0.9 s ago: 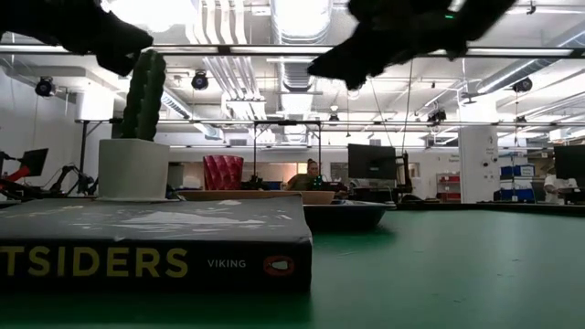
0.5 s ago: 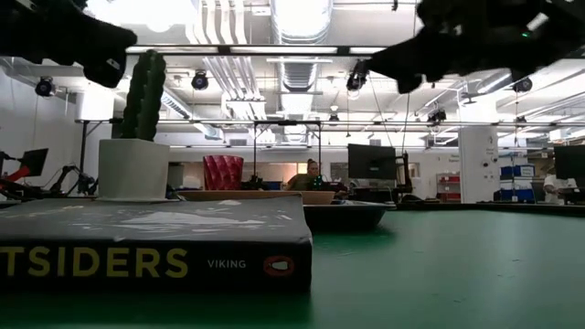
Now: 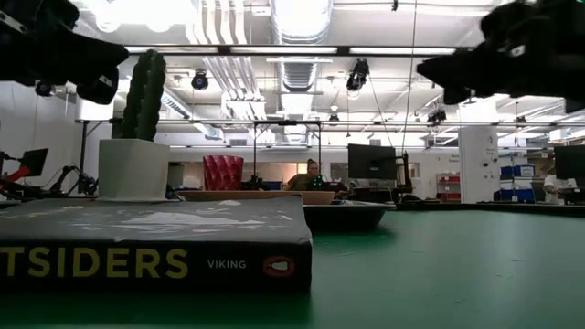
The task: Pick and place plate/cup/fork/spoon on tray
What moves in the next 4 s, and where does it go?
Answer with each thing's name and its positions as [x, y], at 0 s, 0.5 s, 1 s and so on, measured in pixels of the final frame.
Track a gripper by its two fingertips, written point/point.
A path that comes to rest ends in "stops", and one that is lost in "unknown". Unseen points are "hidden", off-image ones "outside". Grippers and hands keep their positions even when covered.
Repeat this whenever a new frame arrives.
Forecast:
robot's left gripper: [125, 62]/[124, 61] [123, 62]/[122, 61] [125, 73]/[124, 73] [125, 83]/[125, 82] [126, 95]/[125, 95] [125, 106]/[124, 106] [124, 116]/[124, 116] [123, 125]/[122, 125] [123, 127]/[122, 126]
robot's right gripper: [418, 57]/[415, 59] [445, 44]/[443, 45] [475, 12]/[473, 13] outside/[495, 1] [489, 15]/[485, 17] stops

